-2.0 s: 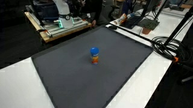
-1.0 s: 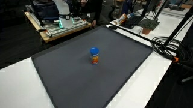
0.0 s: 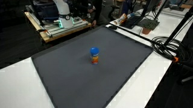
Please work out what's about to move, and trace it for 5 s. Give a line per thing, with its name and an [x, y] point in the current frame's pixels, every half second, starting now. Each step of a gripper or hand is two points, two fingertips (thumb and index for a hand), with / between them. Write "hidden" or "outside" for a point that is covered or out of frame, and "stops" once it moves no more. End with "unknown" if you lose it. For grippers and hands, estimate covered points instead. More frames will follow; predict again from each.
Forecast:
human hand on the left: [91, 10]/[93, 11] outside outside outside [85, 4]/[87, 6] [84, 7]/[85, 9] [84, 5]/[85, 7] [84, 5]/[86, 7] [84, 9]/[86, 11] [84, 11]/[85, 13] [83, 12]/[85, 15]
gripper: [89, 9]/[91, 9] [93, 16]/[92, 17] [99, 23]/[95, 23] [102, 29]/[97, 29] [102, 30]/[97, 30] [103, 35]/[95, 34] [99, 41]/[90, 38] [99, 42]/[90, 39] [99, 46]/[90, 42] [100, 52]/[90, 48] [101, 57]/[91, 52]

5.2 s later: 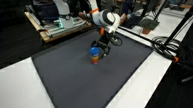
human hand on the left: [83, 13]/[85, 15] [83, 13]/[85, 16] [83, 13]/[85, 15] [82, 11]/[84, 13] [81, 9]/[82, 11] [80, 9]/[82, 11] [81, 8]/[83, 10] [81, 8]/[83, 10] [81, 9]/[83, 11] [81, 10]/[83, 12] [82, 8]/[83, 10]
gripper: [102, 58]/[92, 54] [101, 61]/[91, 56] [98, 63]/[91, 59] [98, 63]/[92, 59] [100, 61]/[93, 58] [99, 61]/[92, 58] [99, 61]/[93, 58] [99, 61]/[93, 58] [99, 61]/[93, 58] [99, 62]/[92, 59] [98, 63]/[91, 60]

